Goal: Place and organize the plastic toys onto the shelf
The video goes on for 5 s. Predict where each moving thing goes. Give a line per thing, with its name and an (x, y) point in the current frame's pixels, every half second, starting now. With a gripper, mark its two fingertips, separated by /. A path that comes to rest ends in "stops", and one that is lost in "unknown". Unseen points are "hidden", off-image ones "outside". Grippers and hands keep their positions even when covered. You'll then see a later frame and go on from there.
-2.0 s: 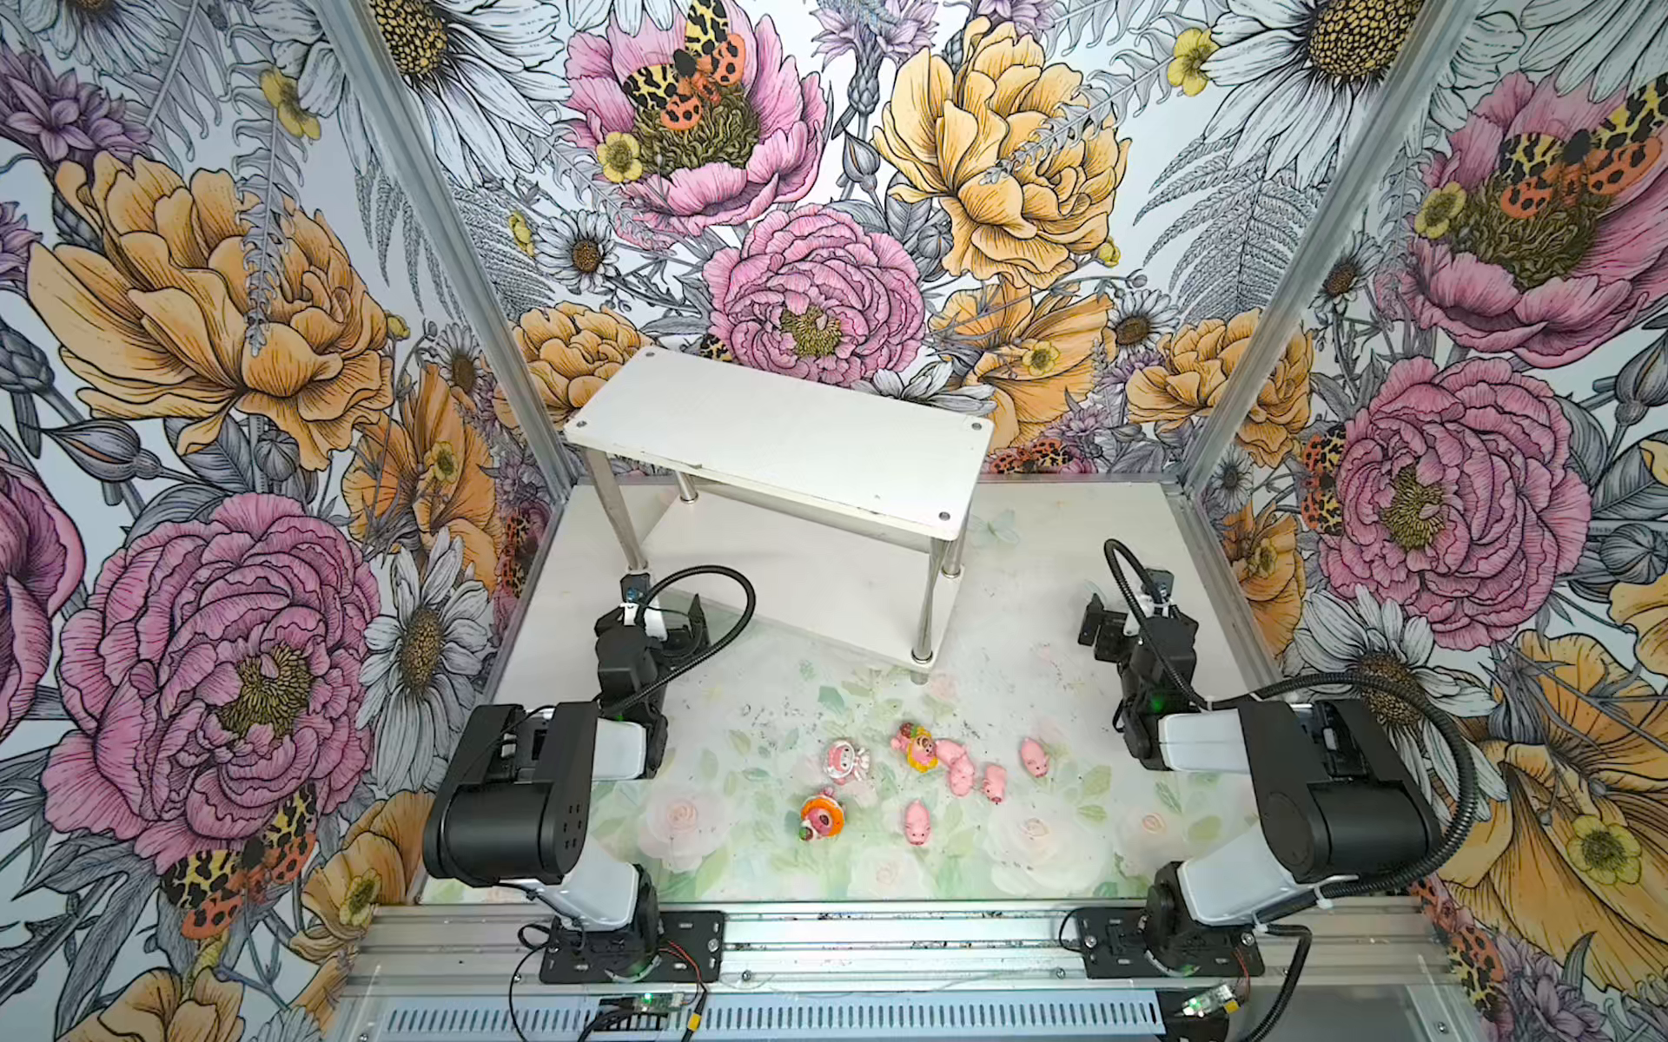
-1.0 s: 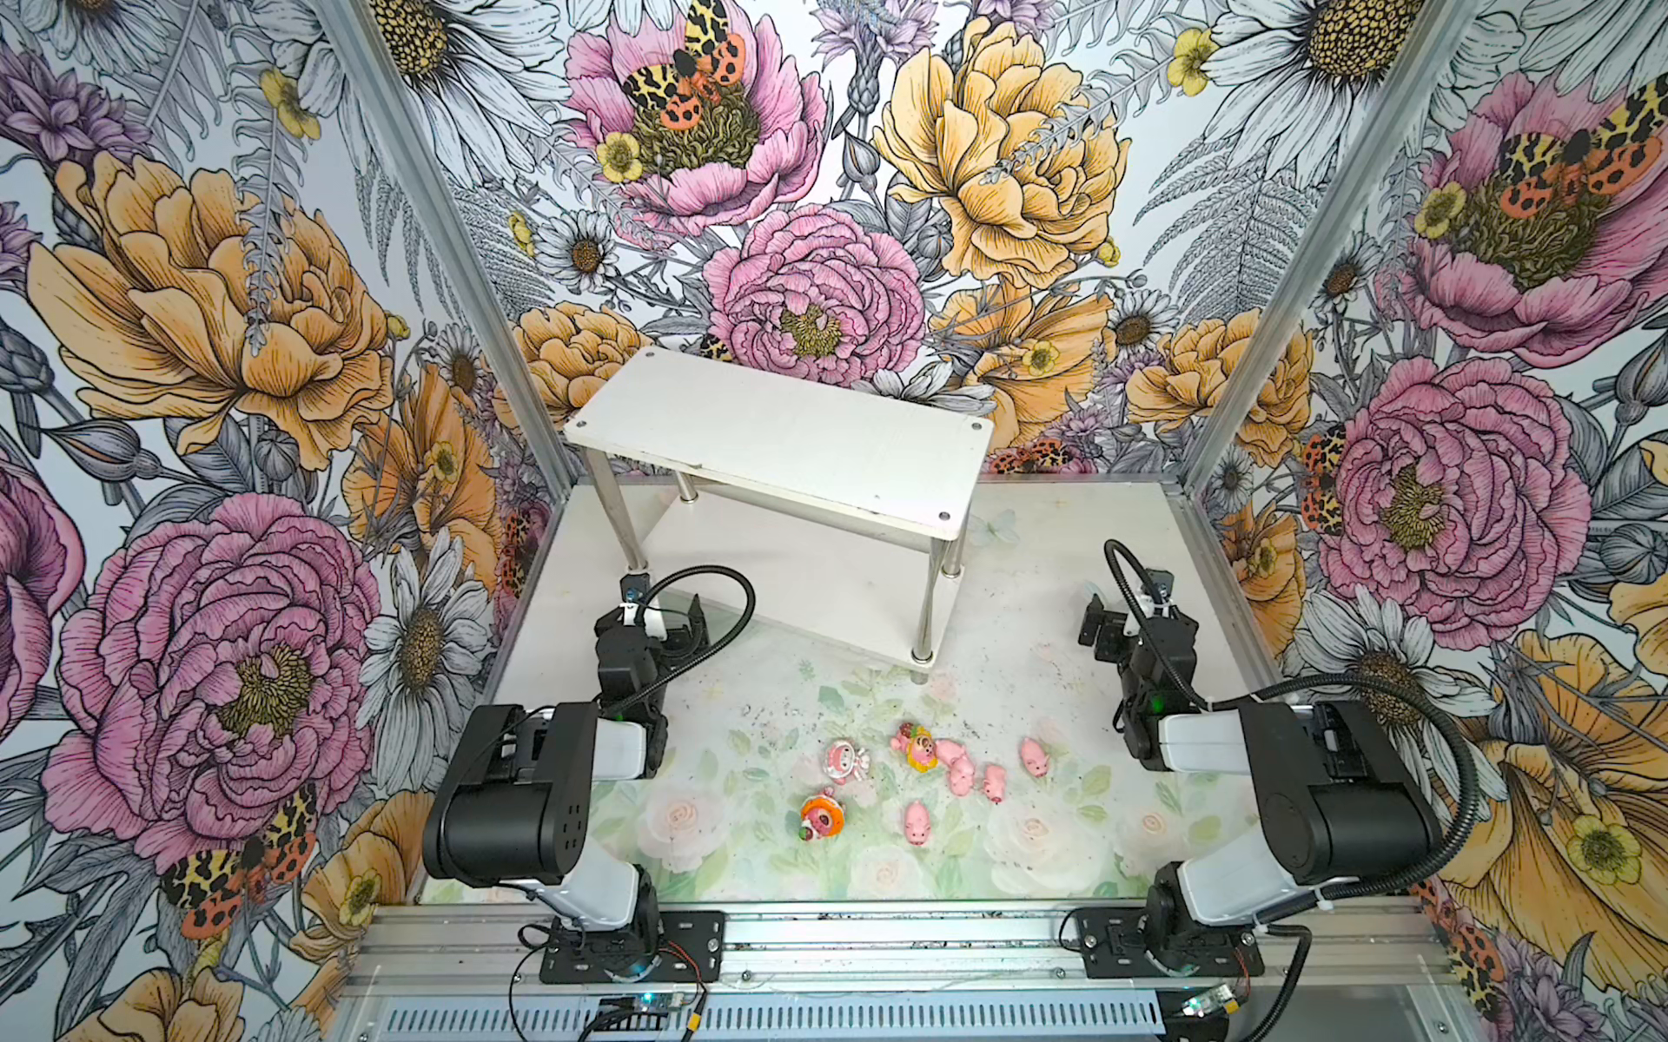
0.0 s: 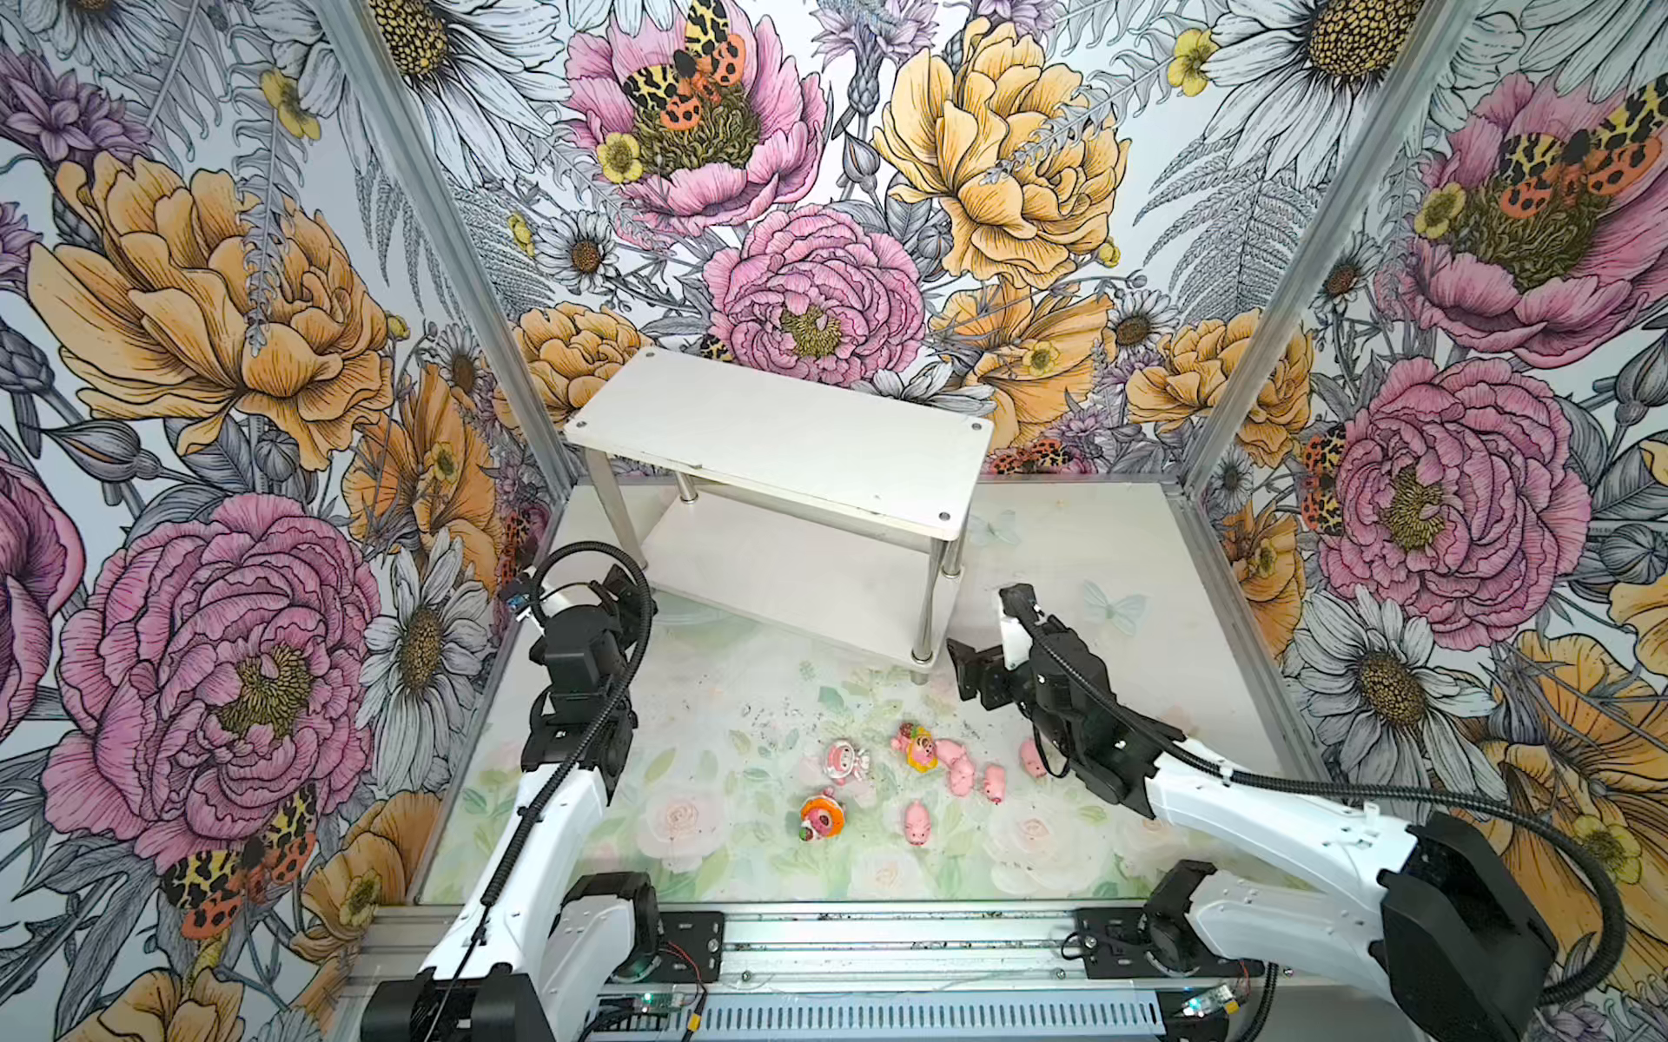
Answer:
white two-tier shelf: (787, 500) (787, 500) (842, 495) (888, 501) (906, 505) stops
robot's left gripper: (566, 614)/(619, 569) (572, 615)/(628, 570) (590, 612)/(647, 573) (650, 596)/(706, 569) (679, 658)/(741, 637) (699, 712)/(760, 690) (701, 723)/(762, 701) (709, 720)/(767, 697) (715, 723)/(773, 701) (724, 723)/(781, 701) (747, 706)/(800, 689)
robot's right gripper: (953, 641)/(1011, 623) (903, 587)/(951, 570) (1007, 546)/(1044, 545) (1061, 551)/(1111, 558) (982, 688)/(1031, 673) (852, 762)/(884, 730) (817, 785)/(846, 751) (790, 767)/(819, 744) (796, 769)/(817, 755) (804, 738)/(818, 732) (826, 674)/(826, 674)

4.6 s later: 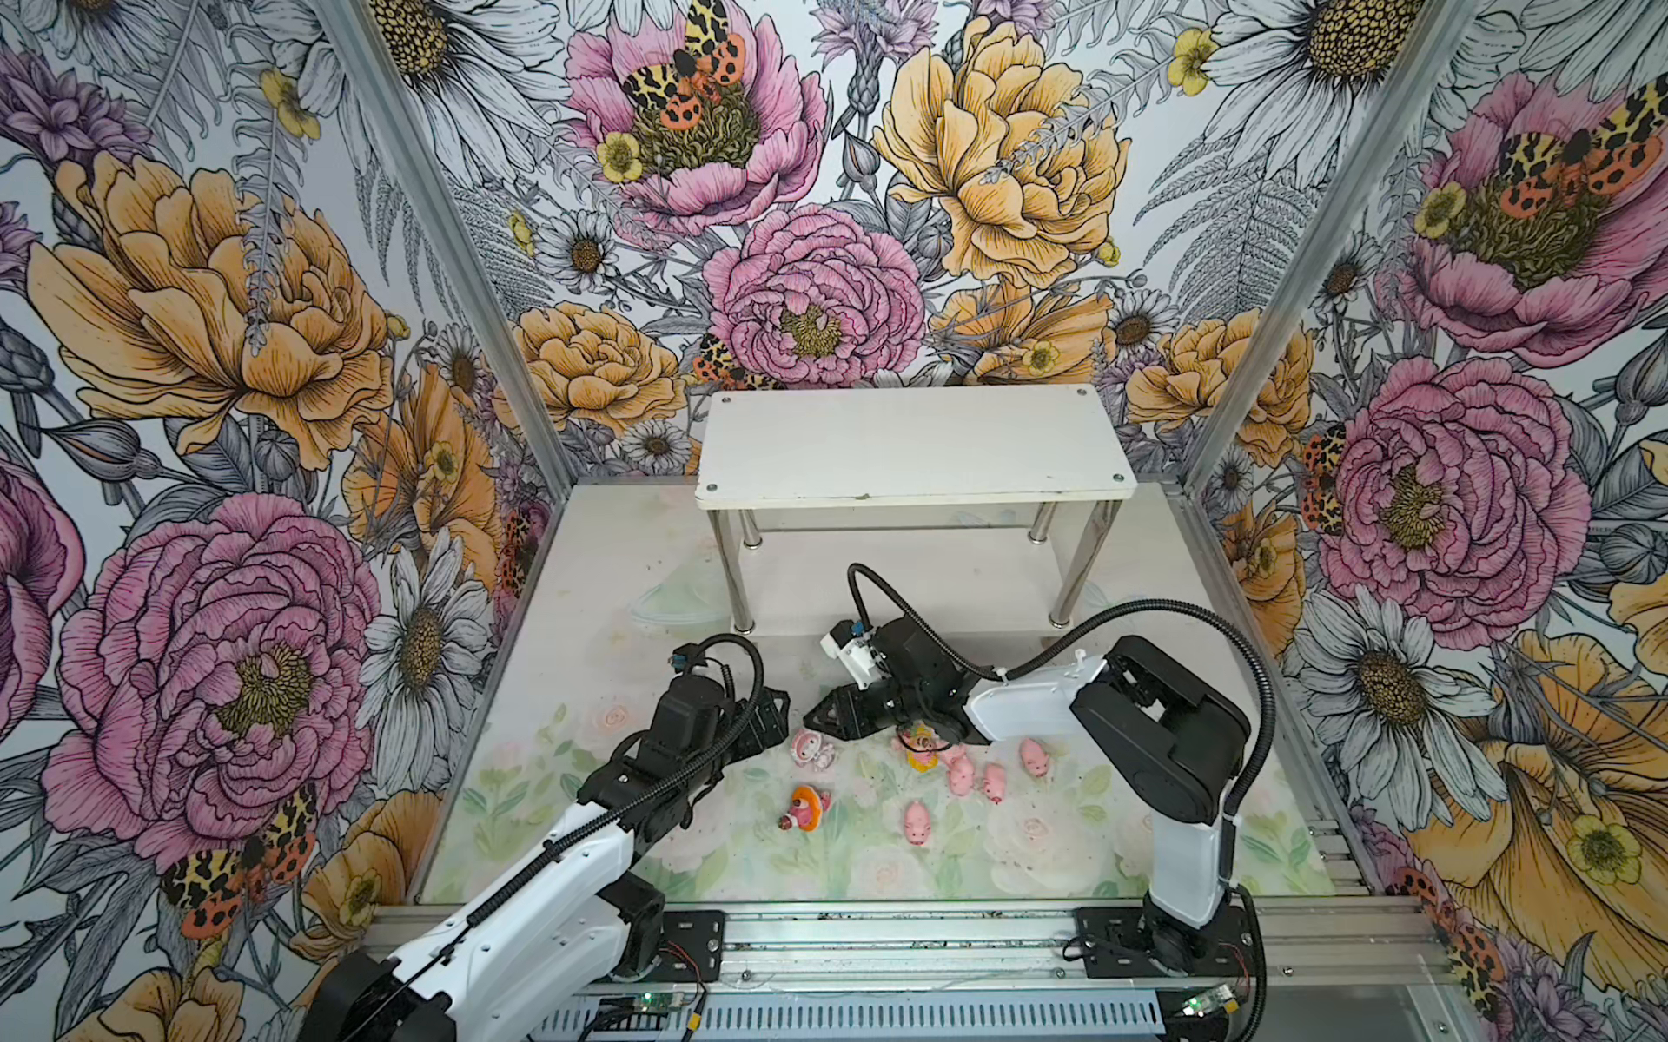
pink and white round toy: (813, 750) (817, 744) (820, 738) (821, 737) hidden (821, 703) (837, 672) (830, 669) (818, 647) (800, 620) (791, 607)
robot's left gripper: (730, 719)/(786, 698) (746, 707)/(800, 690) (786, 773)/(849, 768) (802, 769)/(854, 764) (815, 753)/(839, 752) (817, 718)/(837, 720) (824, 686)/(843, 691) (825, 685)/(843, 690) (764, 673)/(817, 677) (713, 694)/(764, 684) (707, 702)/(759, 688)
robot's right gripper: (805, 722)/(818, 718) (831, 676)/(831, 676) (865, 675)/(875, 671) (883, 693)/(894, 689) (884, 695)/(896, 691) (871, 689)/(889, 685) (822, 683)/(842, 675) (815, 677)/(825, 673) (813, 657)/(823, 643) (778, 625)/(788, 608) (783, 611)/(794, 594)

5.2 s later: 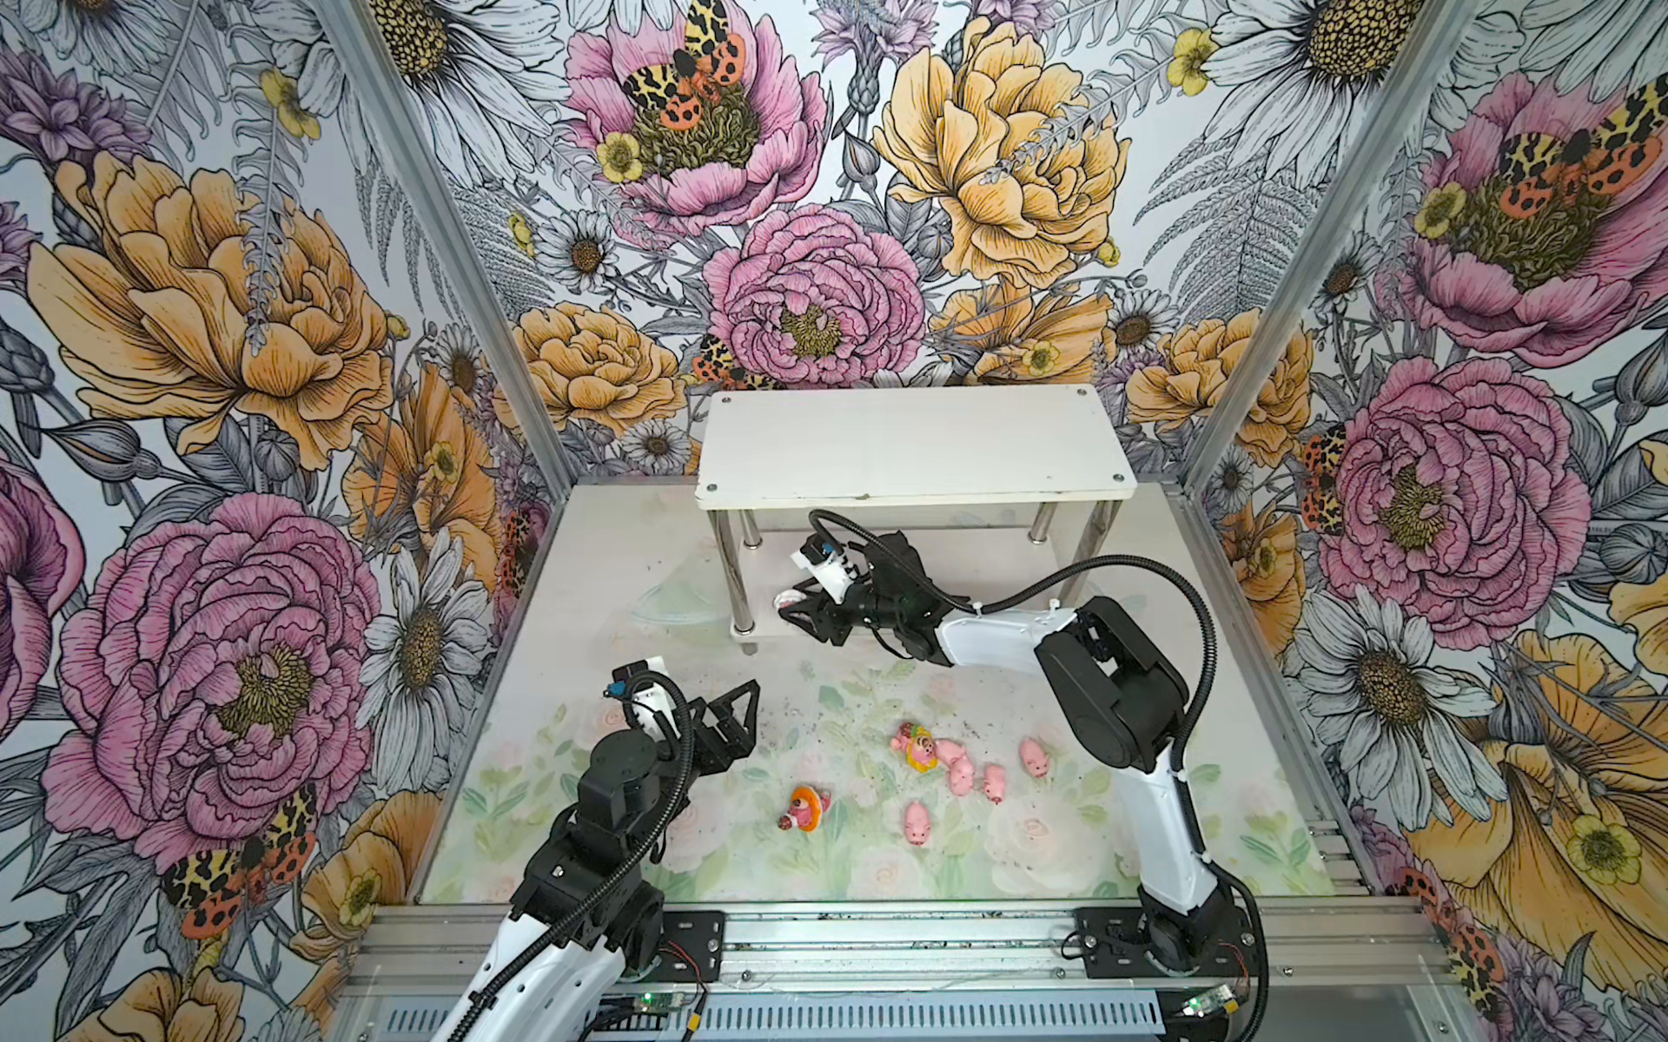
pink and yellow flower toy: (915, 745) (915, 745) (915, 745) (915, 745) (915, 745) (915, 745) (915, 745) (915, 745) (919, 750) (901, 738) (895, 710)
robot's left gripper: (705, 701)/(756, 686) (703, 702)/(754, 687) (703, 702)/(754, 687) (703, 702)/(754, 687) (704, 703)/(754, 687) (713, 703)/(762, 690) (792, 705)/(841, 713) (876, 710)/(924, 726) (899, 731)/(925, 739) (879, 723)/(905, 726) (876, 698)/(897, 696)
robot's right gripper: (780, 611)/(794, 591) (778, 617)/(797, 589) (792, 613)/(812, 586) (801, 611)/(821, 586) (810, 610)/(831, 585) (837, 622)/(861, 600) (919, 700)/(941, 690) (976, 703)/(1002, 699) (983, 703)/(1011, 699) (969, 711)/(999, 707) (918, 698)/(948, 701)

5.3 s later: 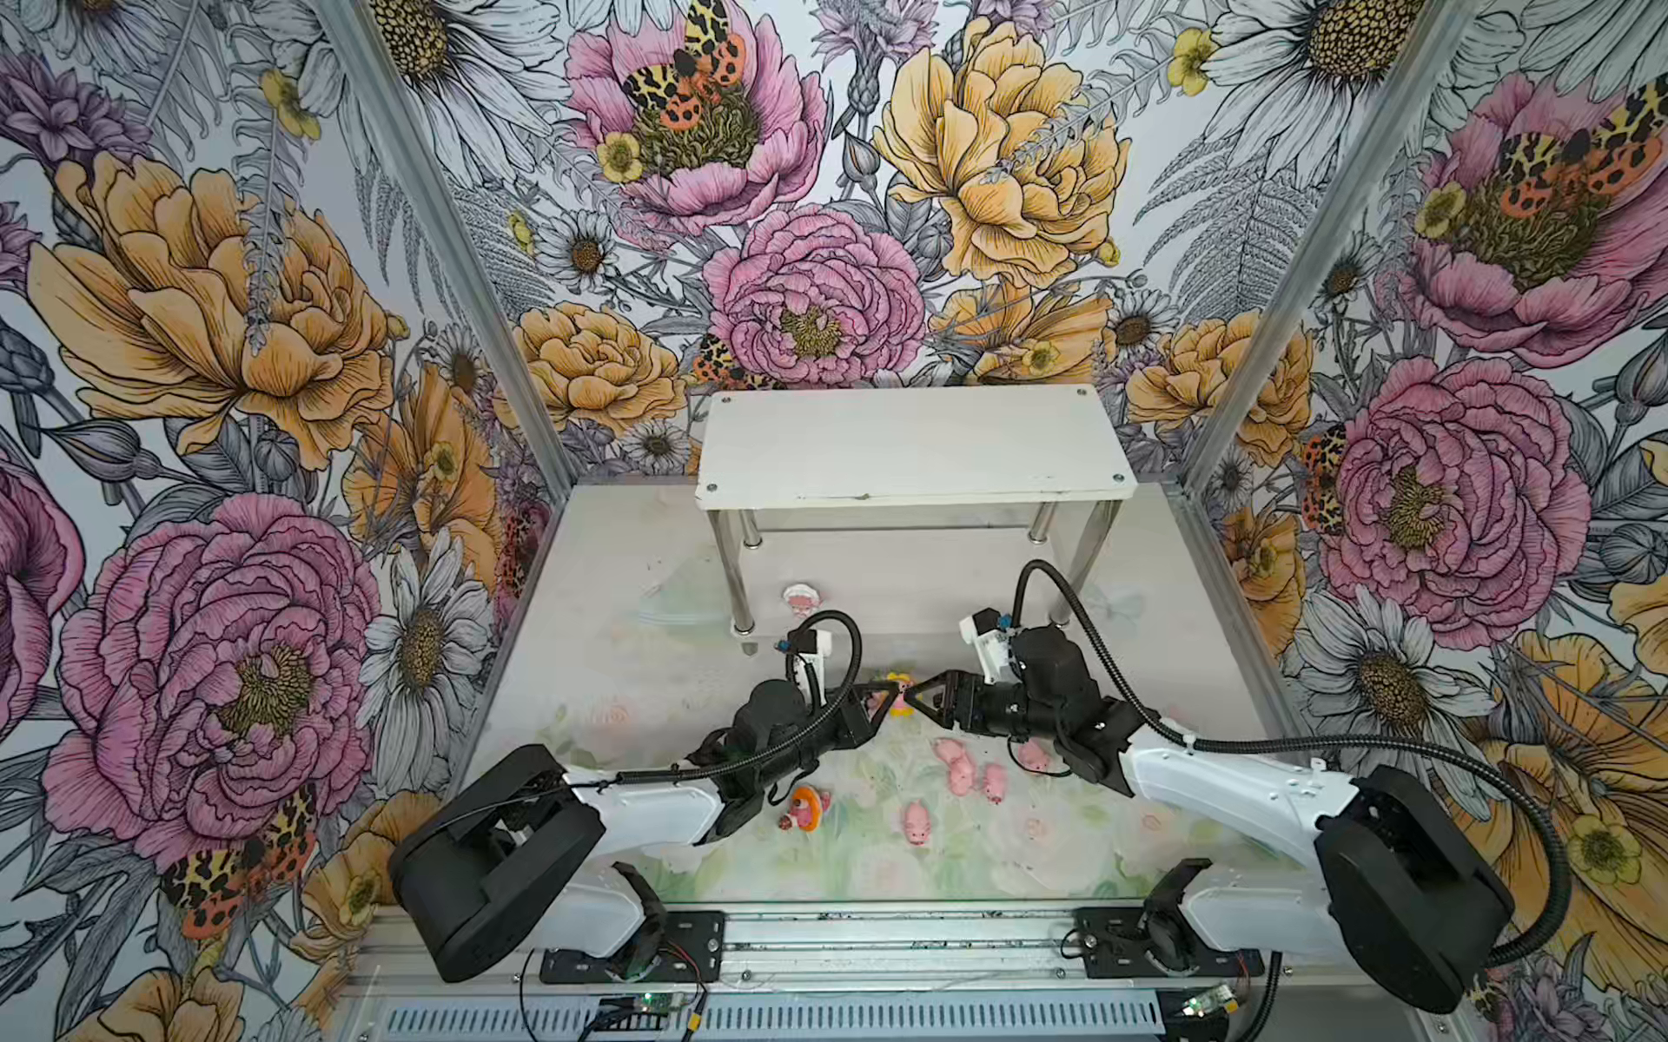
orange fish toy: (805, 808) (805, 808) (805, 808) (805, 808) (805, 808) (813, 808) (835, 810) (843, 817) (839, 814) (831, 795) (838, 775)
pink and yellow flower toy: (891, 696) (897, 714) (904, 740) hidden hidden hidden hidden (912, 727) (912, 727) (912, 727) (919, 714)
robot's left gripper: (878, 693)/(897, 690) (878, 713)/(898, 707) (867, 700)/(895, 693) (775, 739)/(800, 731) (708, 755)/(739, 739) (674, 747)/(702, 726) (705, 736)/(735, 718) (766, 737)/(802, 729) (763, 735)/(800, 724) (754, 729)/(790, 717) (766, 747)/(810, 737)
robot's right gripper: (906, 696)/(933, 703) (904, 697)/(921, 704) (910, 728)/(935, 725) (860, 778)/(869, 769) (808, 804)/(828, 773) (788, 793)/(807, 770) (882, 768)/(904, 761) (883, 775)/(898, 765) (839, 836)/(871, 792) (820, 805)/(848, 784) (841, 743)/(892, 737)

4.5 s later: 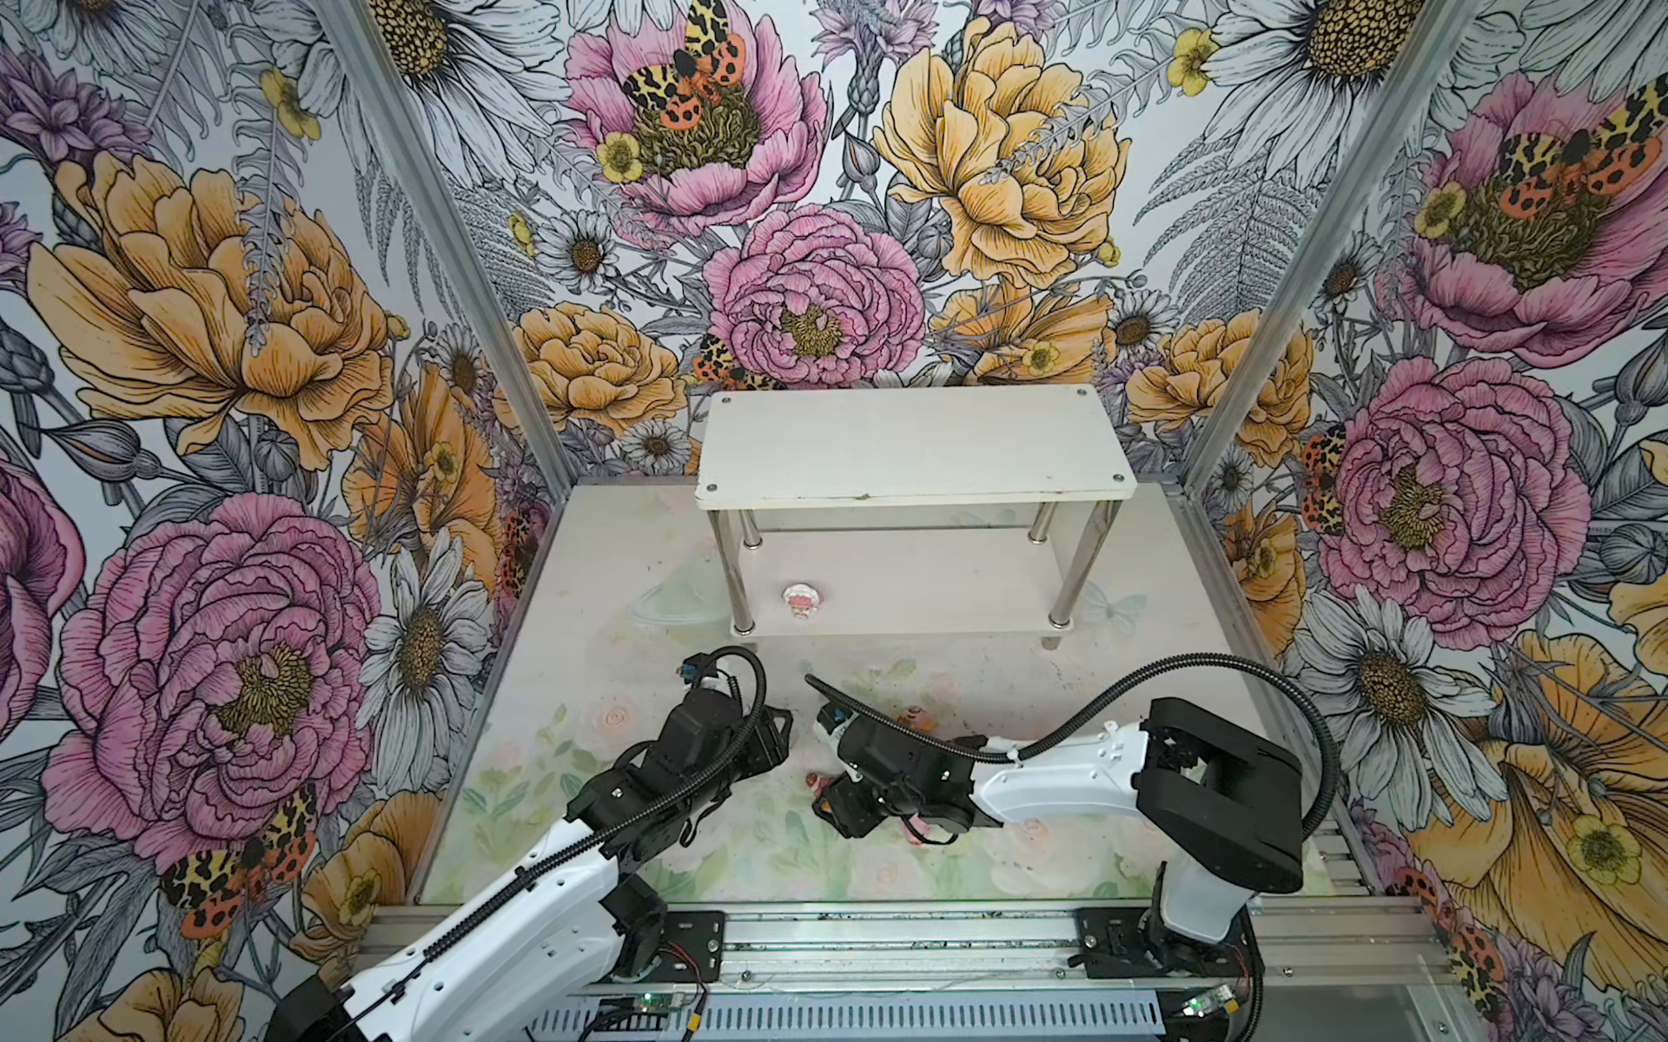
orange fish toy: (831, 795) (838, 775) (844, 755) (863, 751) (878, 748) hidden hidden (872, 718) stops
robot's left gripper: (754, 729)/(790, 717) (766, 747)/(810, 737) (811, 751)/(861, 749) (843, 741)/(895, 741) (847, 739)/(904, 741) (838, 759)/(889, 760) (853, 737)/(888, 735) (866, 722)/(899, 736) (850, 711)/(882, 738) stops
robot's right gripper: (820, 805)/(848, 784) (841, 743)/(892, 737) (896, 679)/(944, 675) (940, 681)/(989, 682) (930, 676)/(976, 673) (924, 679)/(968, 677) (924, 676)/(968, 674) (896, 666)/(923, 663) (864, 672)/(879, 665) (851, 700)/(864, 689) (866, 695)/(885, 681)

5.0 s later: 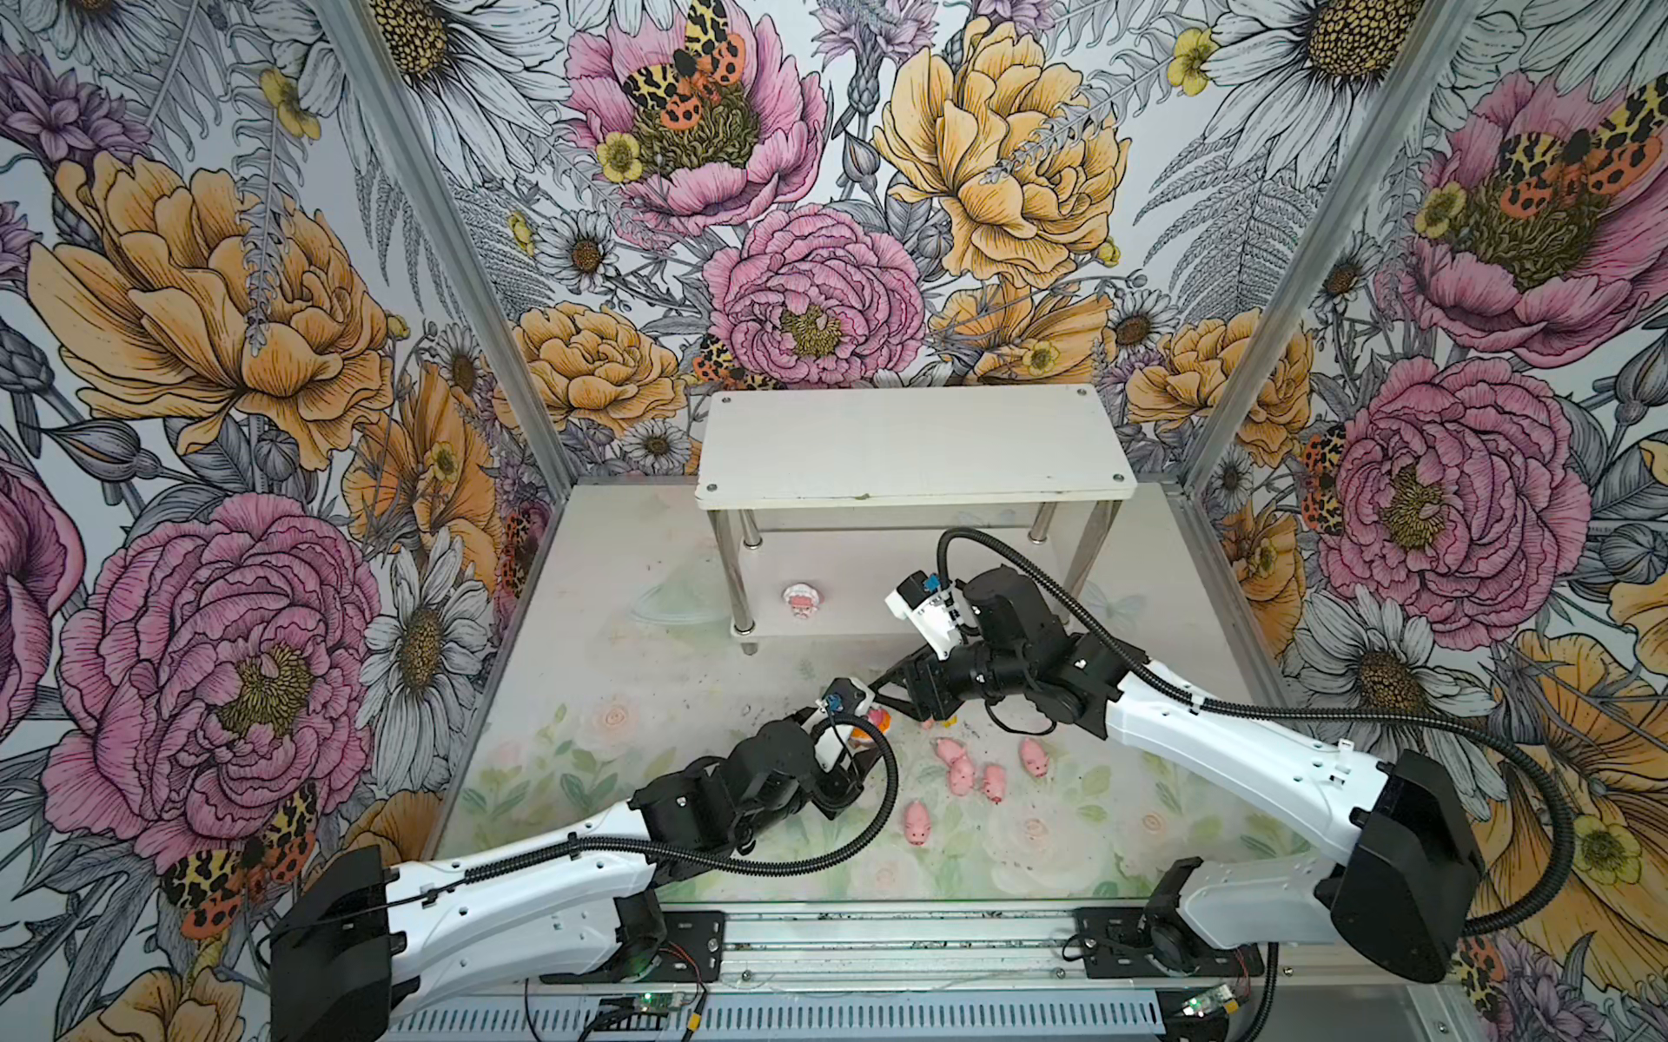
orange fish toy: (865, 727) (868, 723) (871, 719) (876, 705) (886, 671) (873, 640) (871, 618) (881, 611) (895, 610) stops
robot's left gripper: (850, 717)/(882, 747) (849, 716)/(882, 746) (833, 701)/(889, 748) (801, 681)/(867, 717) (722, 676)/(788, 673) (728, 690)/(792, 685) (723, 698)/(788, 689) (727, 702)/(792, 692) (732, 695)/(797, 685) stops
robot's right gripper: (868, 694)/(887, 679) (862, 706)/(867, 701) (862, 704)/(868, 698) (868, 698)/(873, 691) (887, 660)/(892, 651) (867, 626)/(872, 616) (870, 603)/(873, 594) (875, 601)/(877, 592) (898, 595)/(901, 587) stops

